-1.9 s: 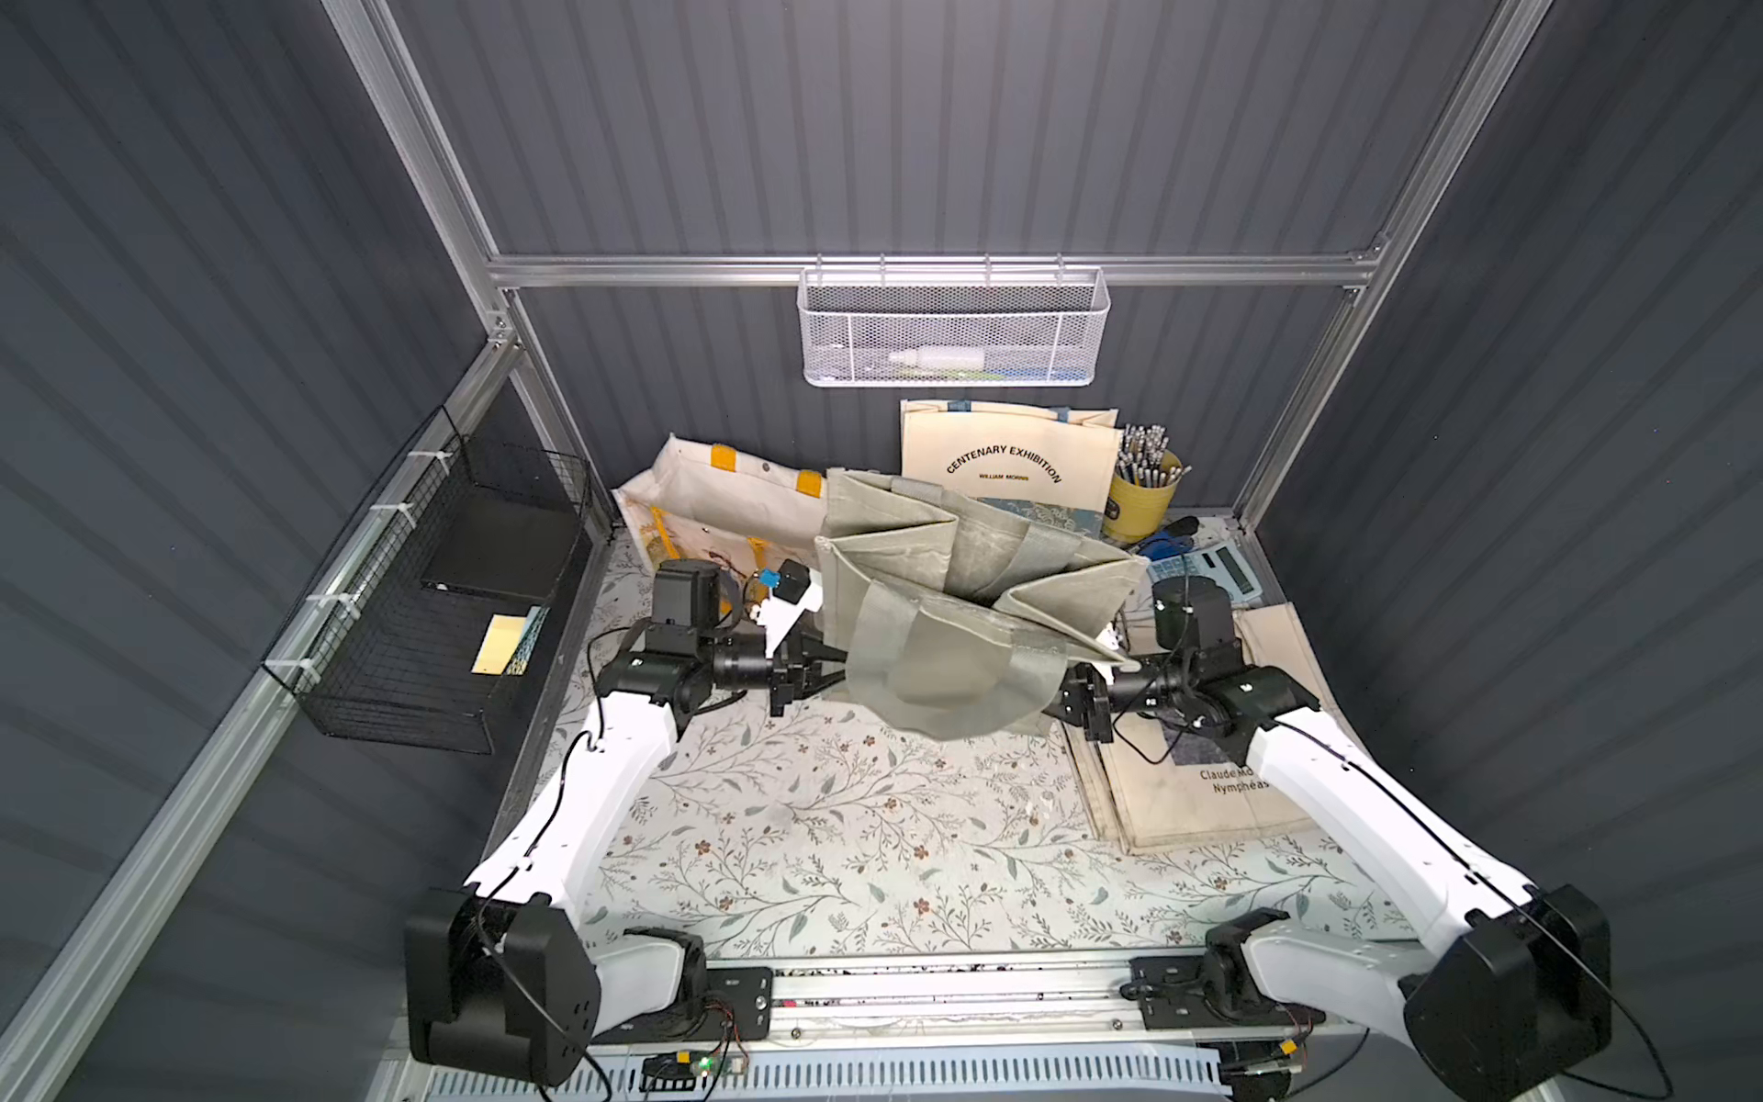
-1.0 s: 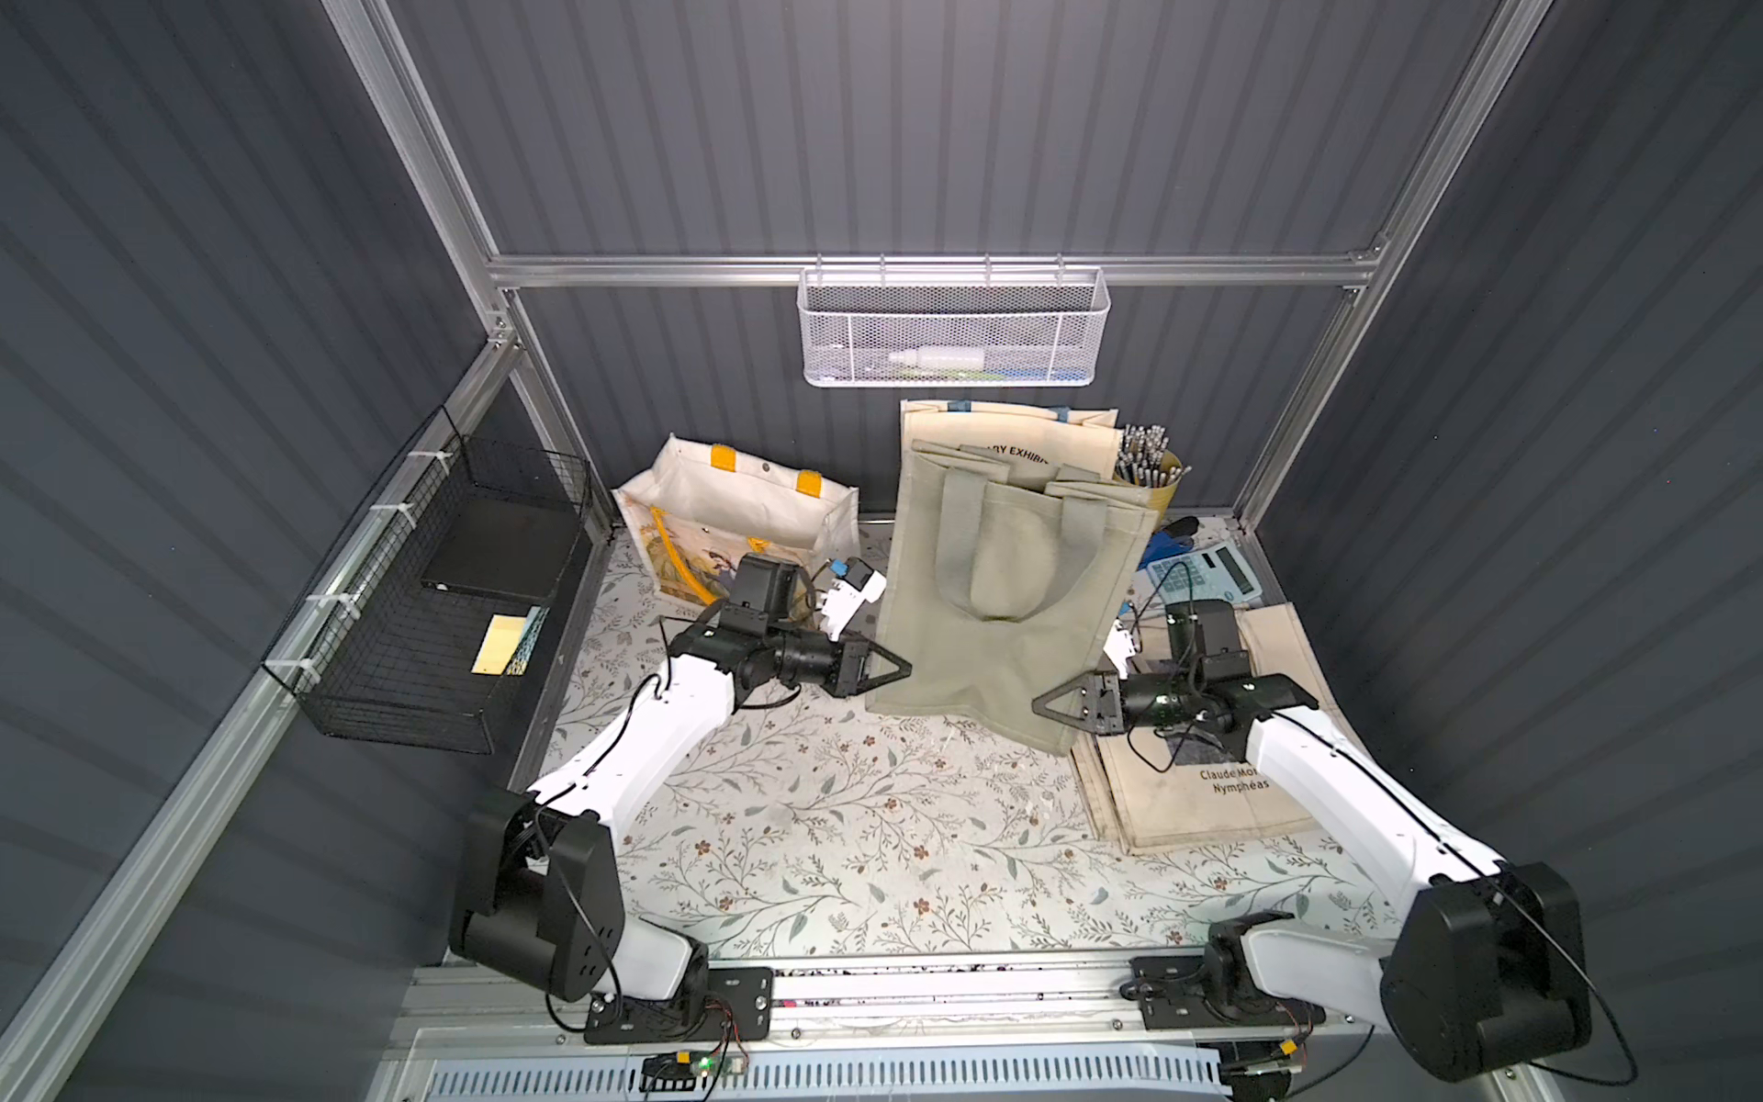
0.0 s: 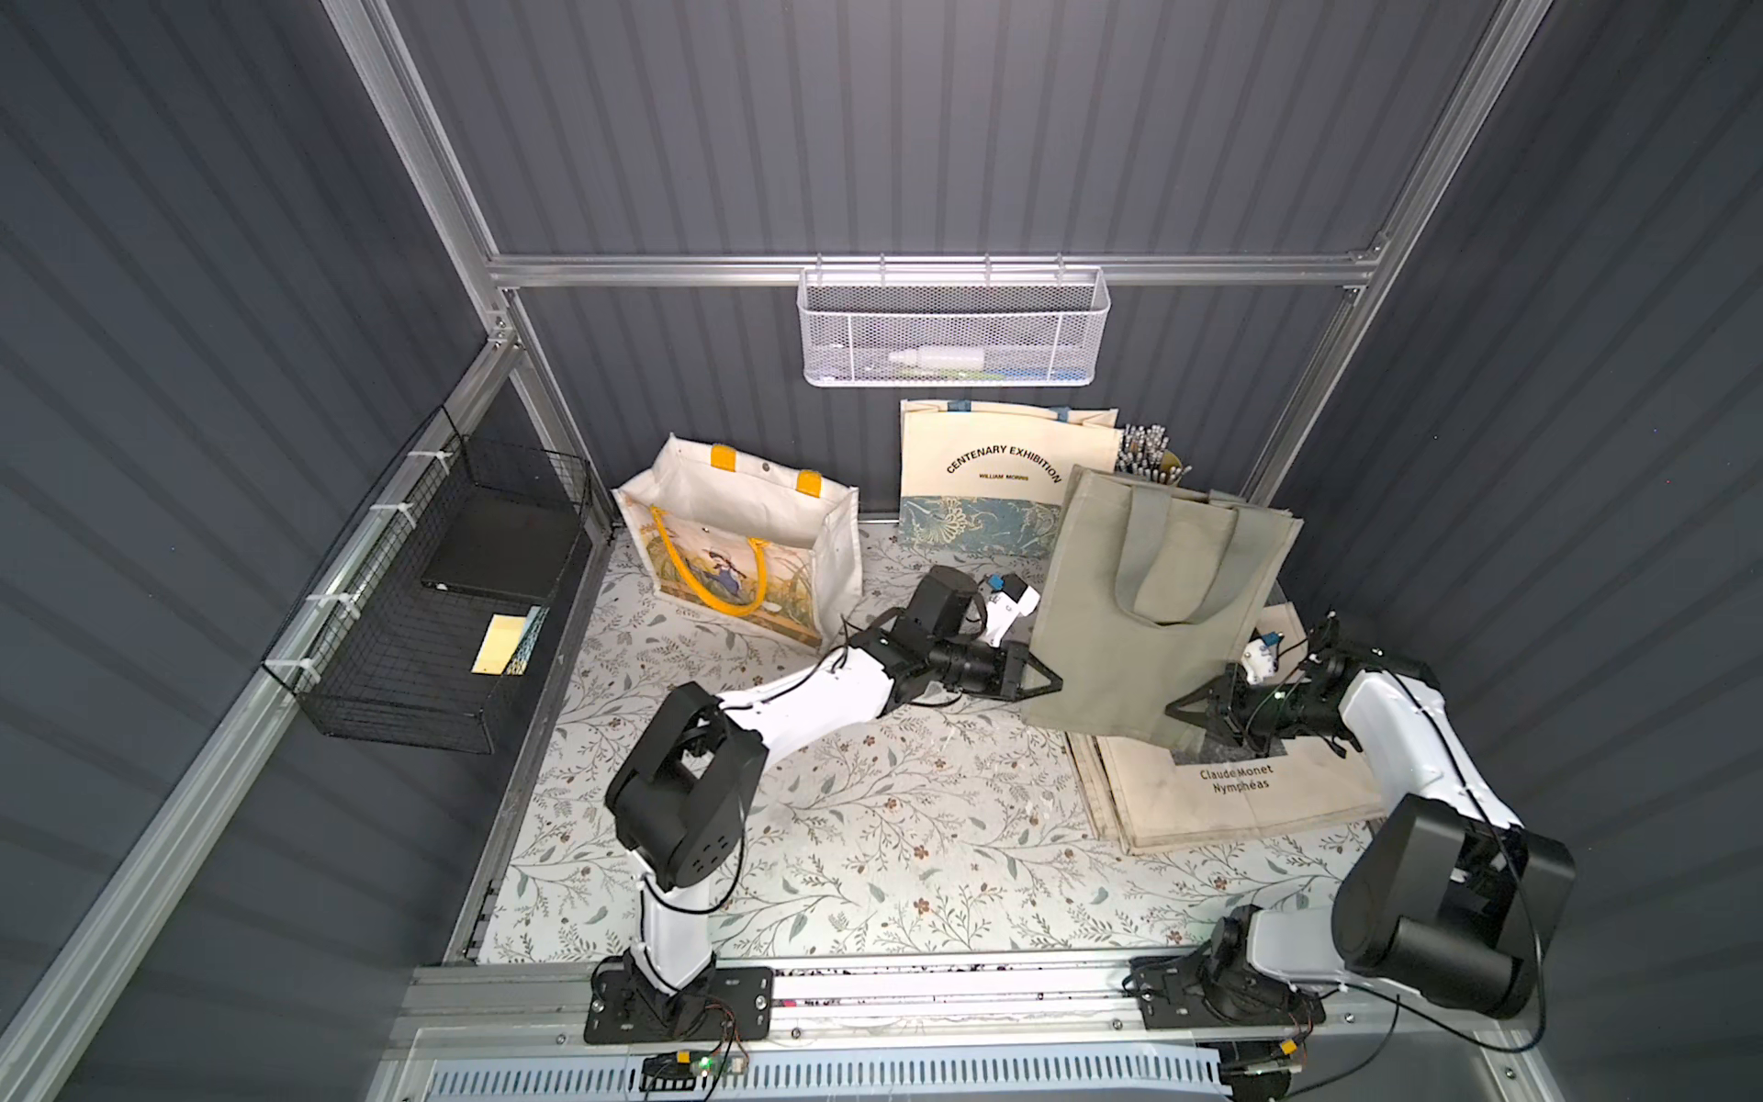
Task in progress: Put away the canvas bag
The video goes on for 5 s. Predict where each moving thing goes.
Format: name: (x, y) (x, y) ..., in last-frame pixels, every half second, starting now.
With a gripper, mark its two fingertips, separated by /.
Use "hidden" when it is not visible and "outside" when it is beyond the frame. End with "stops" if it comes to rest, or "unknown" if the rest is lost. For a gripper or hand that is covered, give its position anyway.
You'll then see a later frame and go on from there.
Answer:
olive green canvas bag: (1151, 609) (1203, 629) (1212, 658) (1221, 687) (1233, 695) (1242, 692) stops
robot's left gripper: (1053, 682)/(1056, 682) (1120, 704)/(1123, 703) (1179, 736)/(1181, 734) (1187, 771)/(1188, 769) (1180, 787)/(1196, 768) (1112, 650)/(1127, 633) (1077, 642)/(1096, 632) (1075, 625)/(1095, 620) (1070, 633)/(1091, 629) (1064, 615)/(1086, 619) (987, 547)/(1016, 556)
robot's right gripper: (1171, 712)/(1173, 715) (1232, 729)/(1236, 732) (1282, 740)/(1288, 745) (1292, 773)/(1298, 777) (1318, 773)/(1323, 776) (1329, 764)/(1335, 767) (1336, 764)/(1342, 767) (1328, 765)/(1333, 767) (1314, 753)/(1341, 764) (1338, 715)/(1400, 741) (1281, 625)/(1343, 636)

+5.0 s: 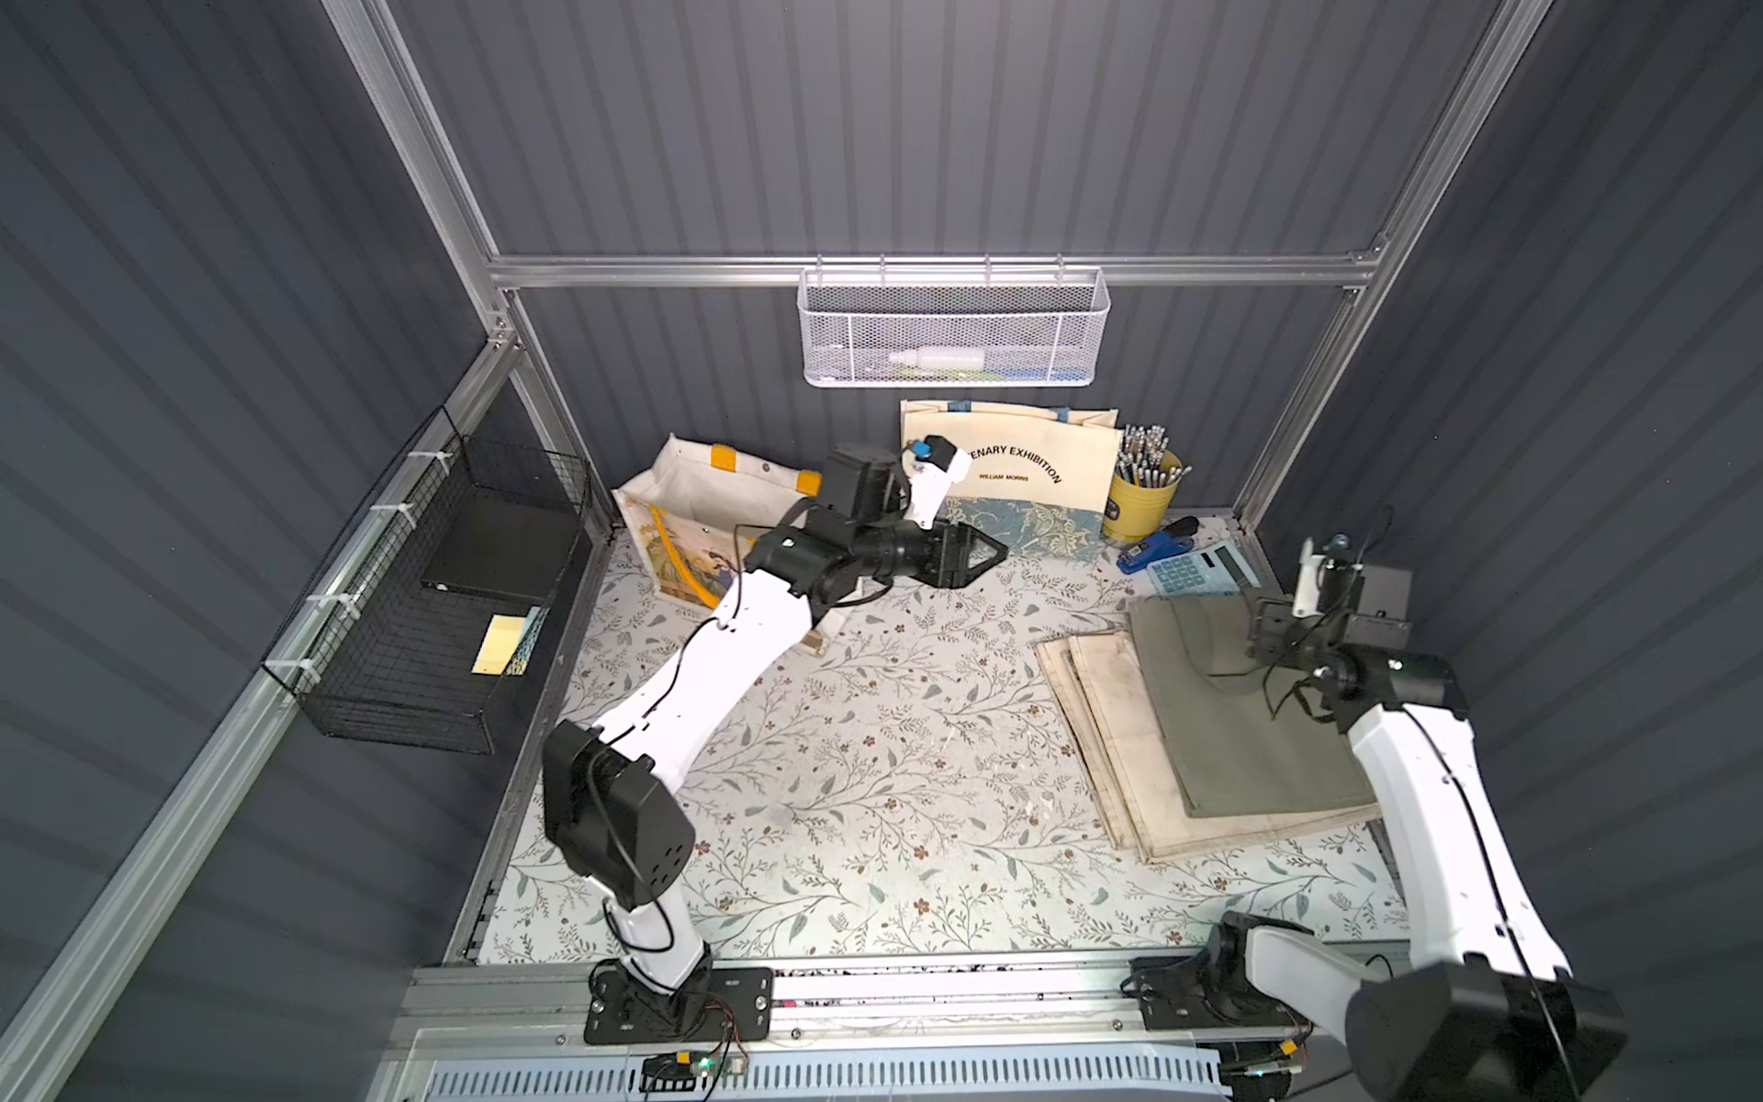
white tote with yellow handles: (744, 543) (744, 543) (744, 543) (751, 548) (784, 569) (833, 600) (854, 614) (854, 614) (846, 612) (832, 606) (821, 605)
robot's left gripper: (976, 544)/(1005, 552) (826, 520)/(871, 535) (809, 556)/(836, 563) (823, 556)/(825, 557) (873, 587)/(874, 588) (913, 624)/(915, 624) (905, 616)/(946, 635) (873, 671)/(901, 695) (876, 748)/(901, 773) (910, 732)/(934, 754) (913, 622)/(942, 650)
robot's right gripper: (1264, 620)/(1325, 629) (1013, 610)/(1057, 592) (927, 599)/(964, 577) (919, 605)/(955, 582) (915, 637)/(962, 599) (937, 656)/(989, 619) (966, 679)/(1014, 643) (951, 679)/(992, 639) (930, 659)/(965, 623) (914, 667)/(937, 641) (904, 674)/(926, 648)

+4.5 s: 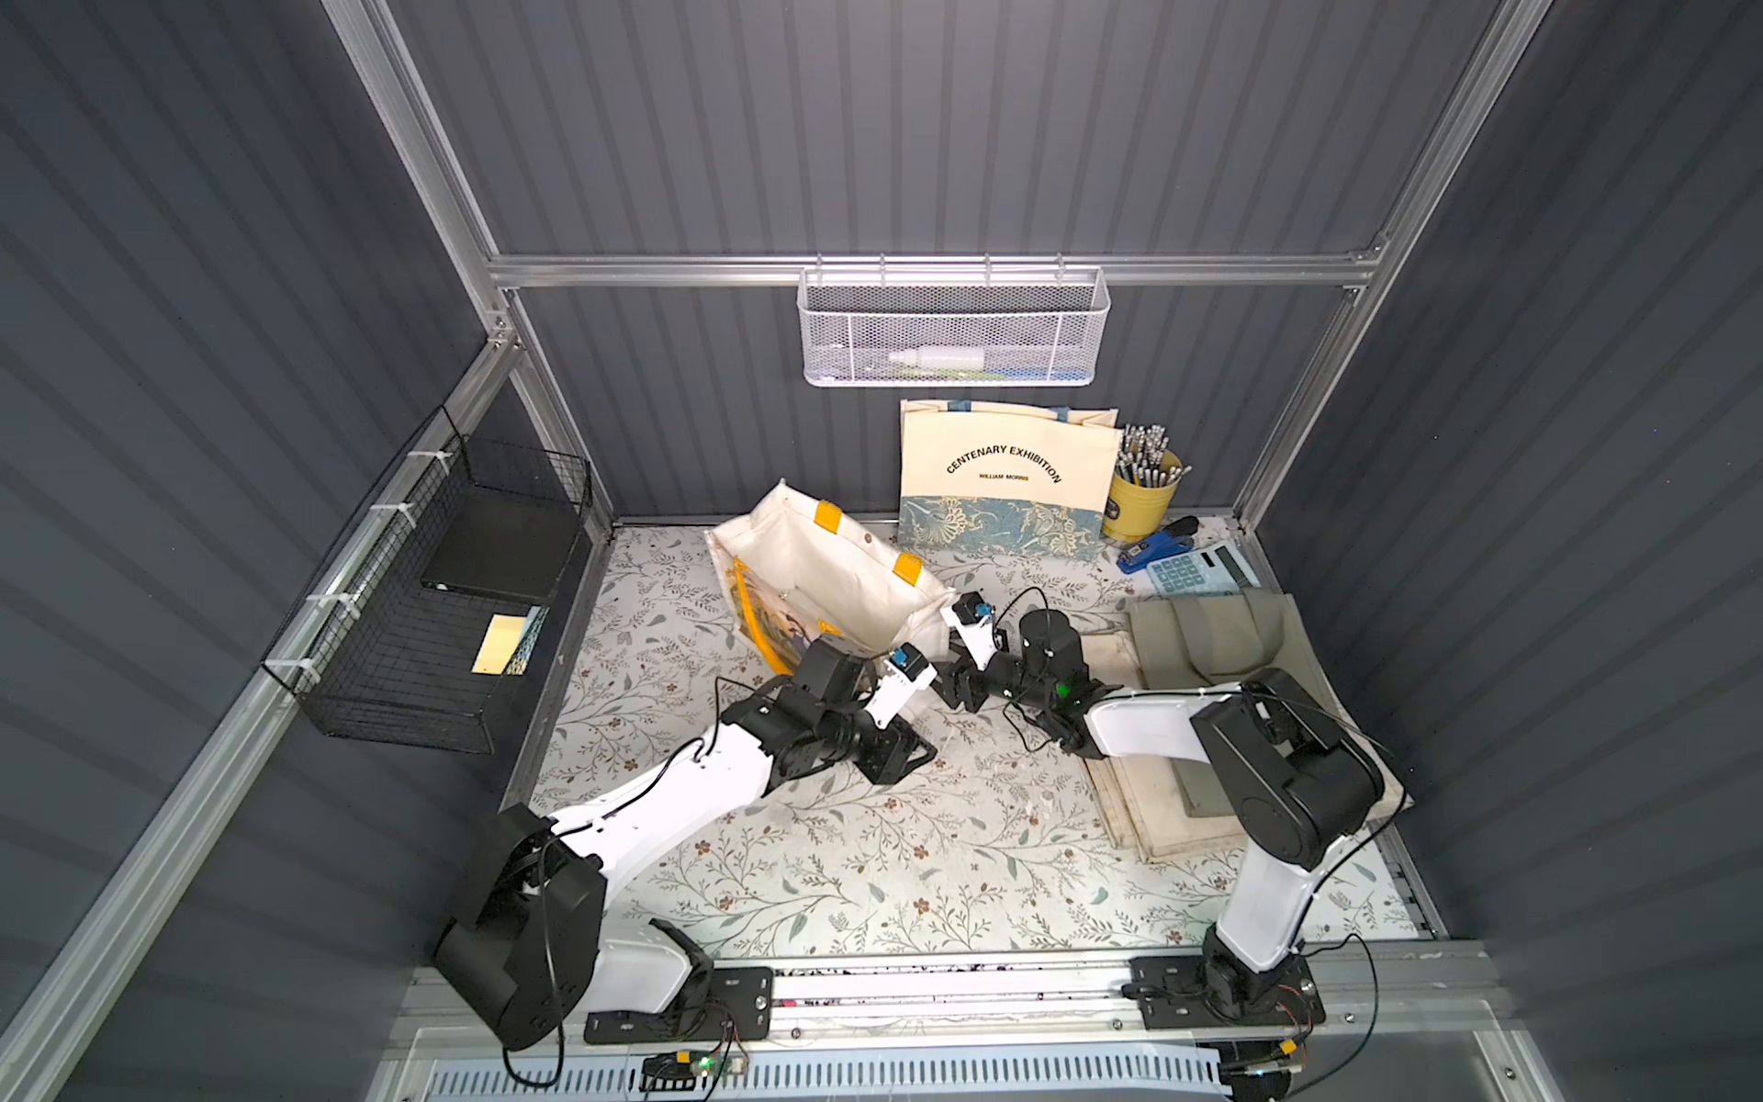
white tote with yellow handles: (832, 606) (821, 605) (811, 604) (799, 603) (789, 602) (779, 602) (777, 604) (782, 605) (780, 601) stops
robot's left gripper: (910, 732)/(934, 754) (913, 622)/(942, 650) (837, 764)/(857, 782) (829, 731)/(850, 741) (828, 706)/(842, 710) (832, 700)/(834, 700) (751, 706)/(825, 724) (734, 723)/(803, 734) (787, 695)/(822, 703) (782, 687)/(846, 699) (773, 647)/(840, 657)
robot's right gripper: (914, 667)/(937, 641) (904, 674)/(926, 648) (898, 668)/(914, 644) (894, 667)/(904, 651) (886, 667)/(890, 659) (861, 682)/(861, 682) (863, 674)/(864, 673) (872, 671)/(873, 670) (864, 676)/(865, 675) (831, 689)/(831, 689) (828, 694)/(829, 693)

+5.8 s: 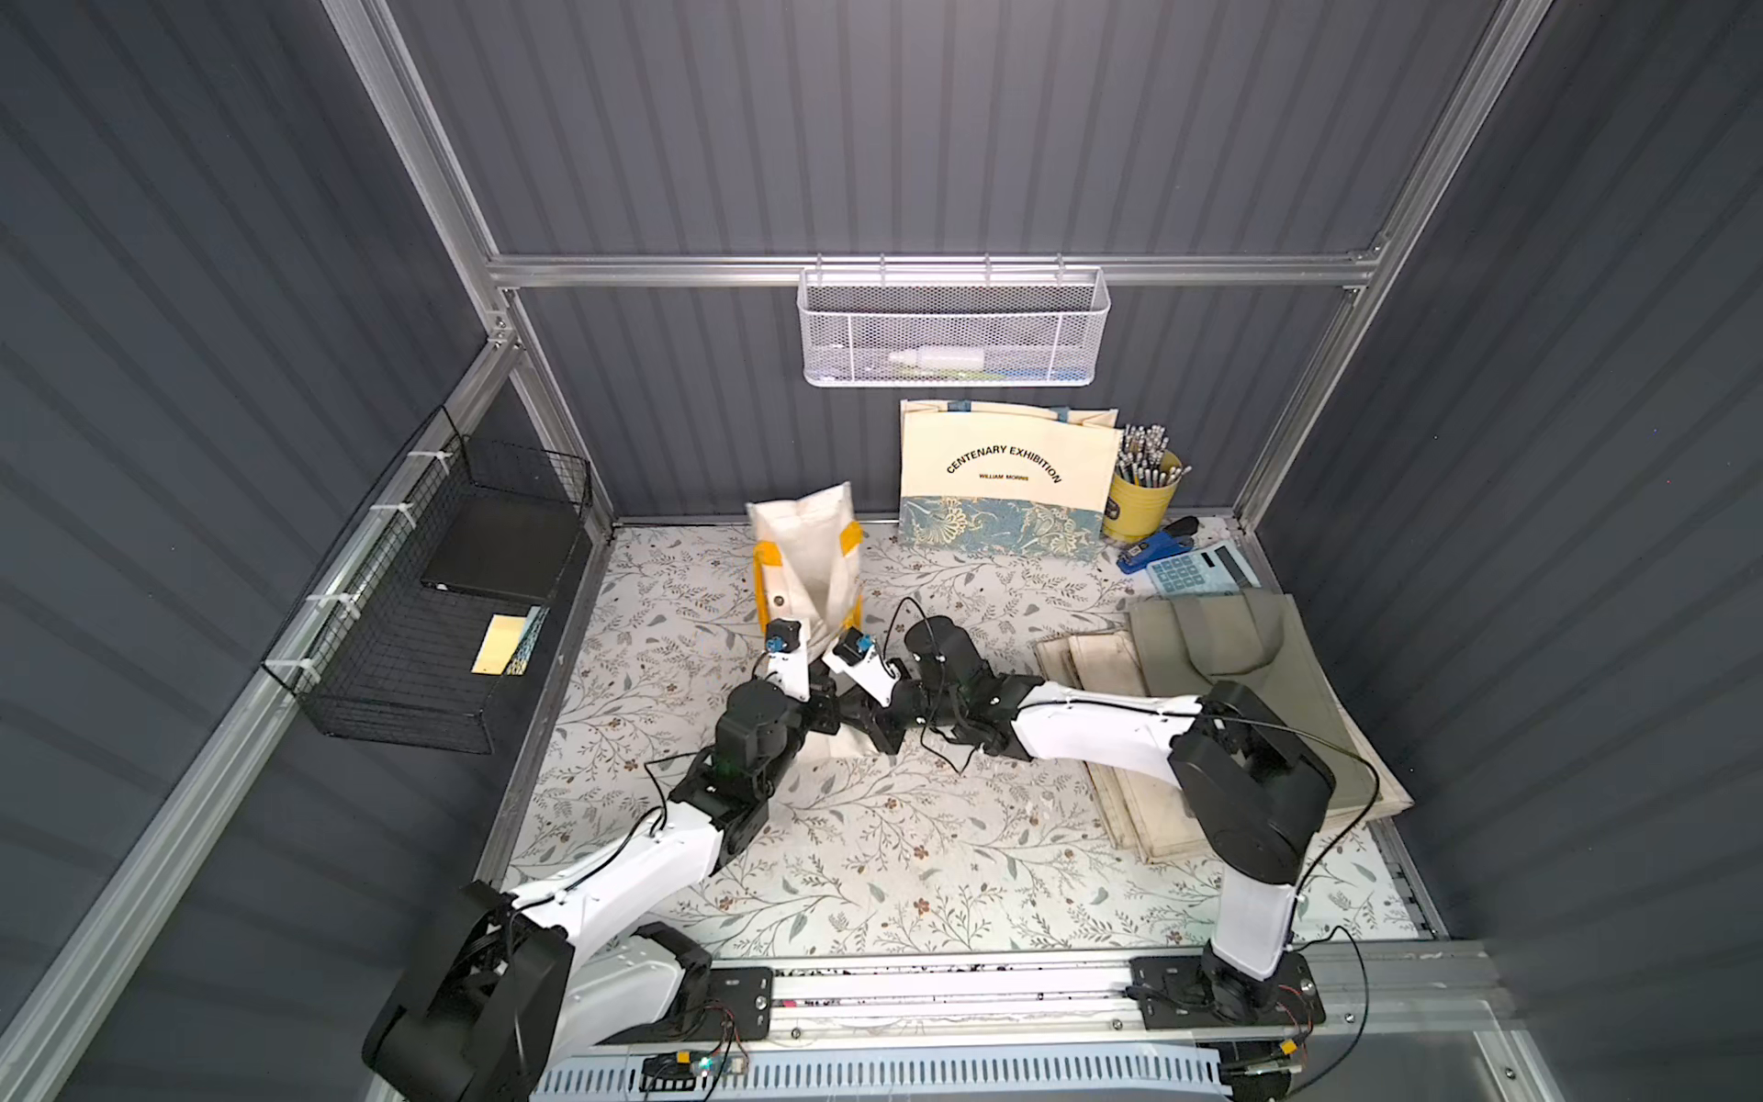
white tote with yellow handles: (813, 620) (851, 638) (885, 655) (901, 656) (910, 654) (914, 660) (917, 667) (917, 680) (937, 647) (956, 659) (974, 649)
robot's left gripper: (821, 651)/(826, 652) (843, 672)/(847, 674) (889, 691)/(892, 695) (927, 707)/(929, 712) (936, 714)/(936, 719) (939, 722)/(939, 726) (941, 732)/(941, 737) (942, 748)/(941, 752) (936, 699)/(946, 781) (858, 591)/(896, 634) (866, 563)/(897, 603)
robot's right gripper: (827, 714)/(829, 710) (906, 623)/(922, 613) (894, 601)/(917, 610) (898, 593)/(936, 617) (919, 588)/(961, 619) (959, 589)/(984, 617) (973, 604)/(987, 621) (980, 627)/(984, 631) (990, 594)/(994, 596) (992, 593)/(995, 592) (1000, 582)/(1002, 578)

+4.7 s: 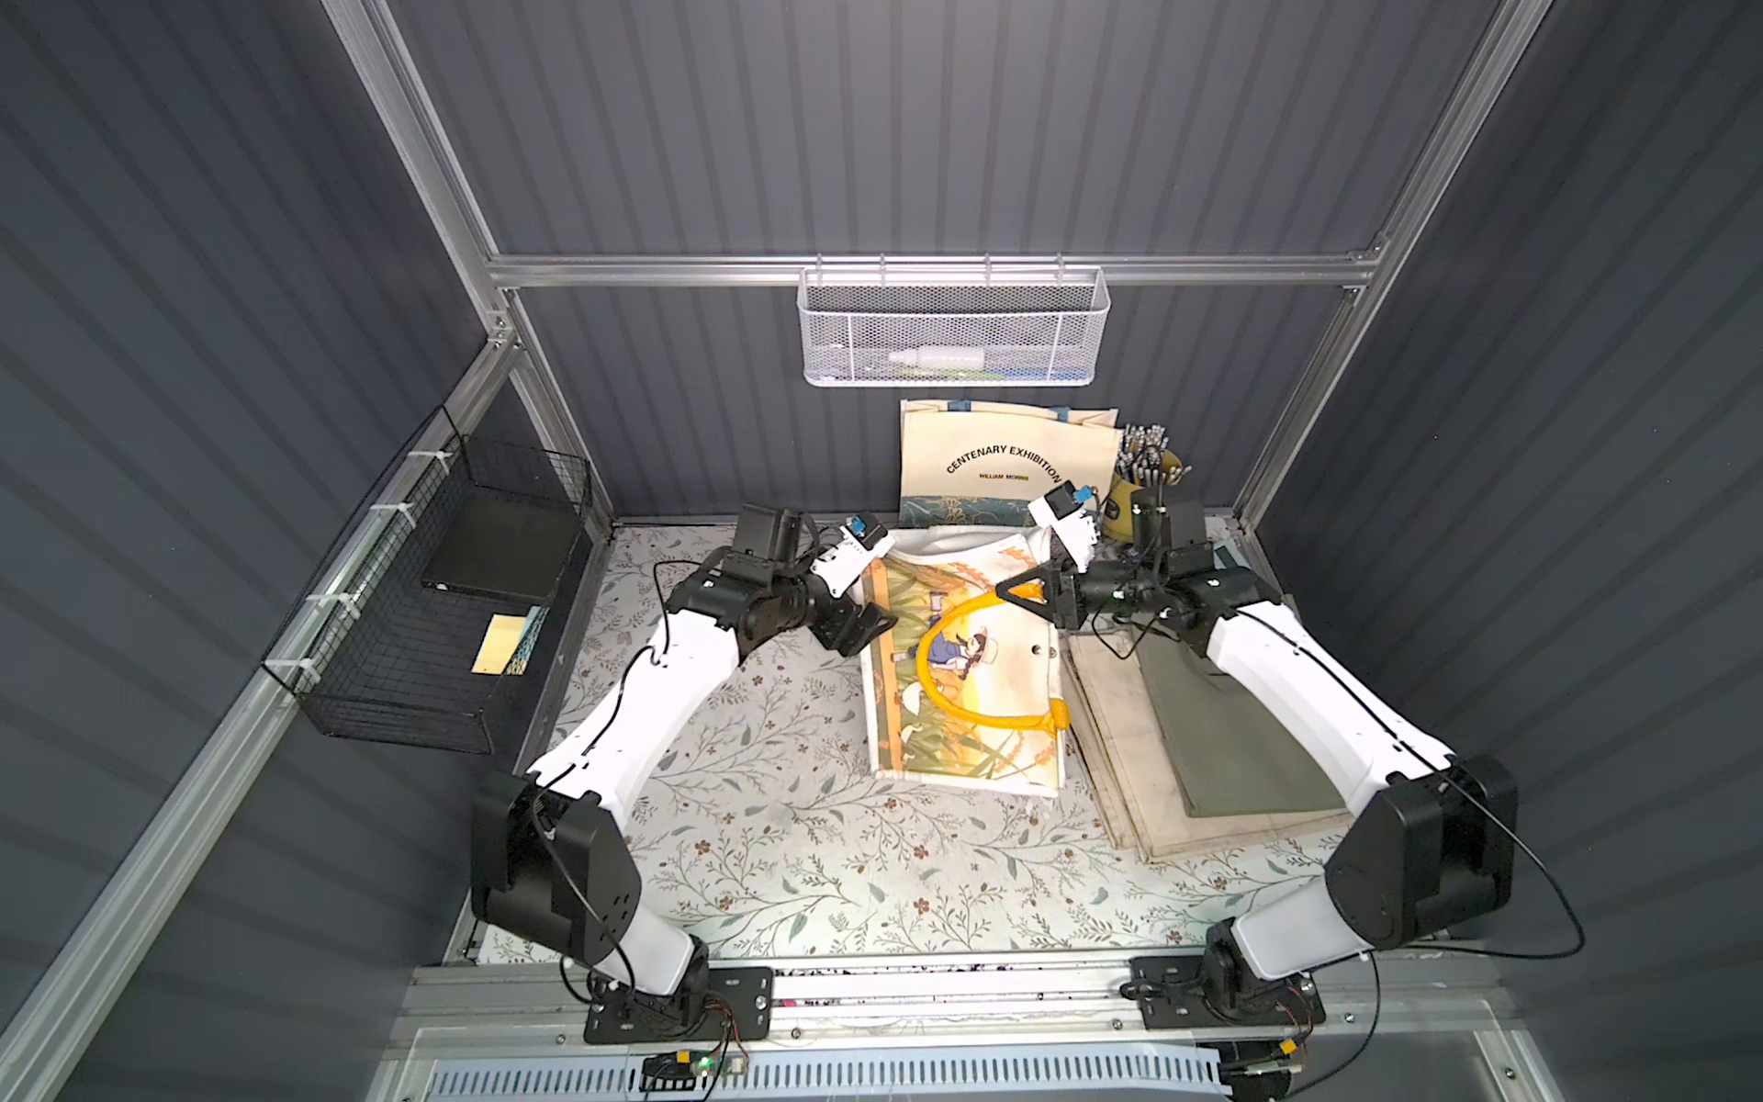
white tote with yellow handles: (964, 664) (981, 639) (995, 617) (994, 655) (983, 641) (980, 651) (992, 675) (983, 680) (981, 672) (981, 686) (977, 687)
robot's left gripper: (858, 581)/(894, 621) (881, 557)/(899, 585) (881, 593)/(901, 637) (889, 574)/(915, 623) (894, 585)/(903, 598) (882, 566)/(901, 589) (926, 612)/(931, 619) (881, 600)/(909, 643) (855, 597)/(889, 671) (882, 583)/(902, 661) (853, 569)/(882, 641)
robot's right gripper: (998, 590)/(1000, 588) (1004, 589)/(1007, 583) (1011, 592)/(1012, 584) (991, 620)/(992, 611) (995, 621)/(996, 612) (996, 637)/(996, 628) (994, 644)/(994, 635) (989, 651)/(989, 642) (993, 643)/(993, 634) (970, 679)/(968, 670) (978, 678)/(977, 668)

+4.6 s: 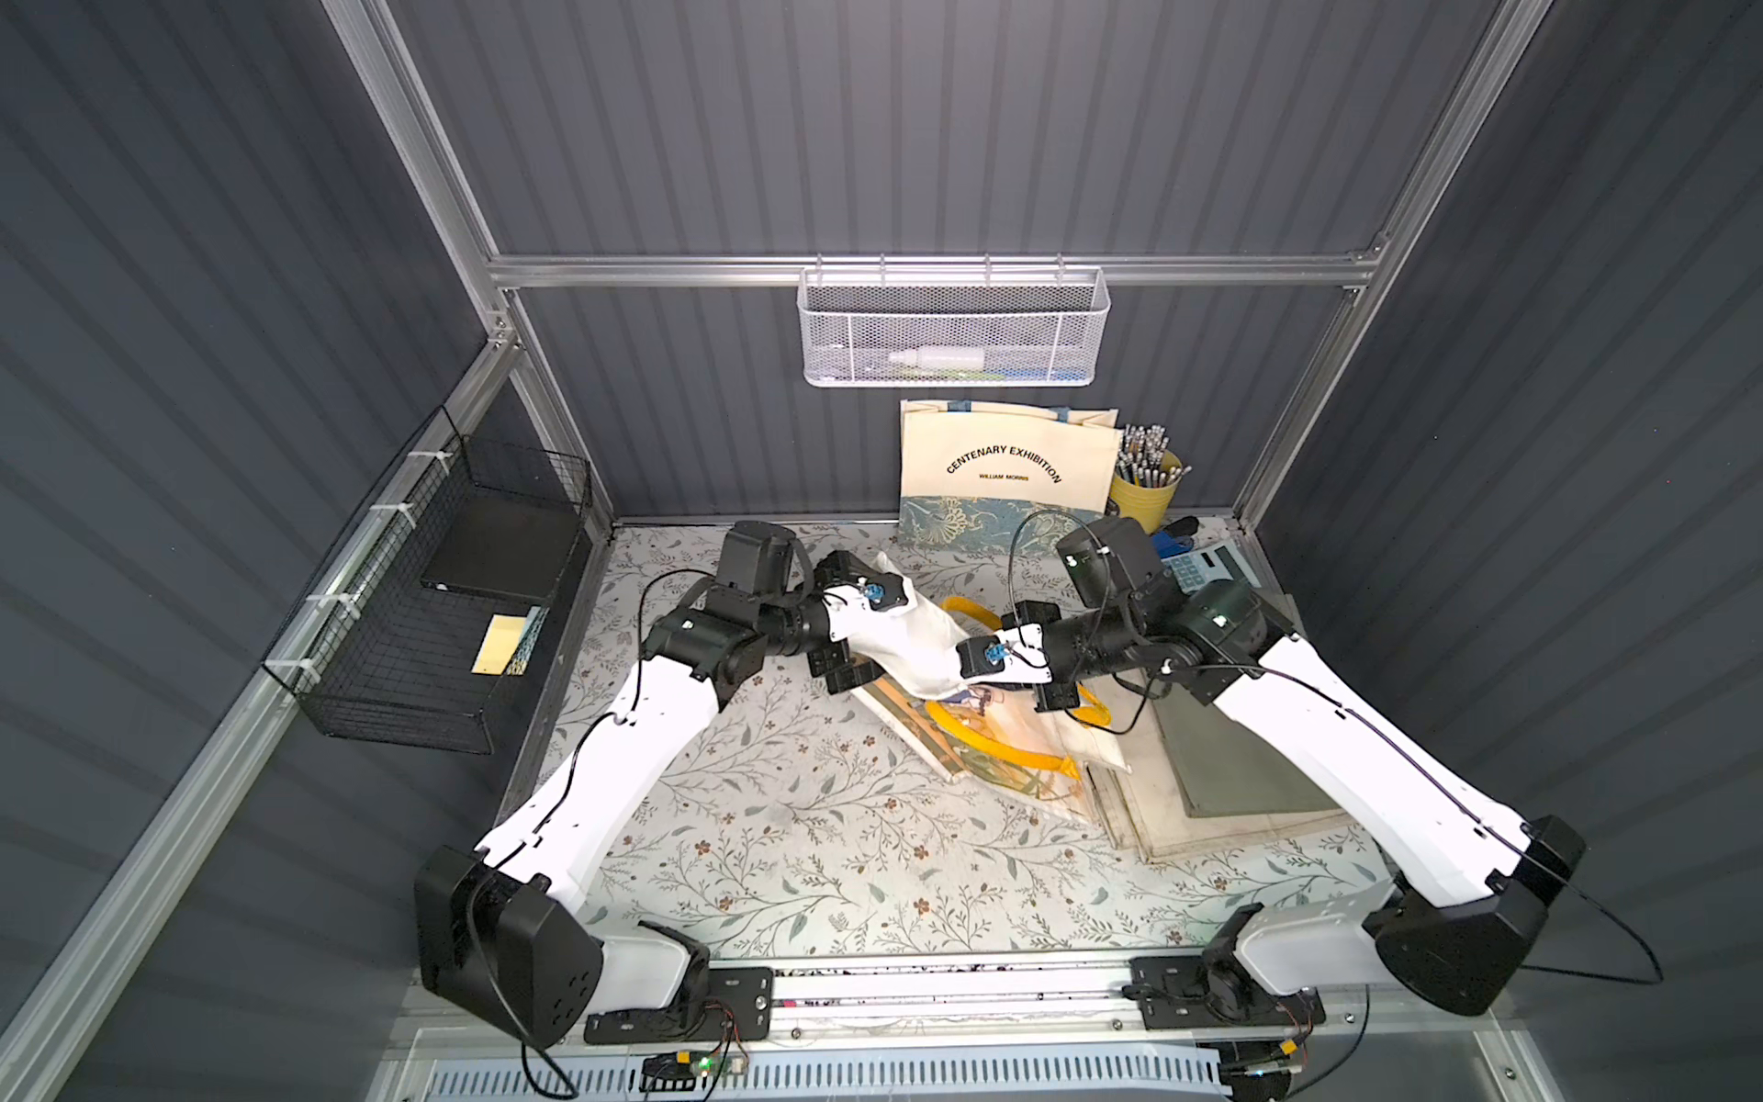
white tote with yellow handles: (981, 689) (977, 686) (972, 683) (972, 695) (972, 706) (945, 715) (901, 718) (914, 700) (964, 765) (981, 798) (960, 778)
robot's left gripper: (881, 580)/(901, 658) (848, 577)/(881, 645) (859, 595)/(892, 655) (889, 634)/(890, 636) (868, 603)/(886, 664) (867, 604)/(872, 625) (845, 652)/(846, 654) (856, 644)/(858, 646) (874, 684)/(875, 683) (879, 736)/(880, 735) (863, 772)/(865, 771)
robot's right gripper: (969, 682)/(967, 673) (979, 676)/(979, 667) (975, 680)/(974, 671) (978, 682)/(977, 672) (970, 689)/(968, 679) (954, 700)/(951, 690) (933, 708)/(931, 703) (945, 655)/(944, 654) (972, 669)/(973, 671) (963, 700)/(971, 704) (970, 632)/(1007, 632)

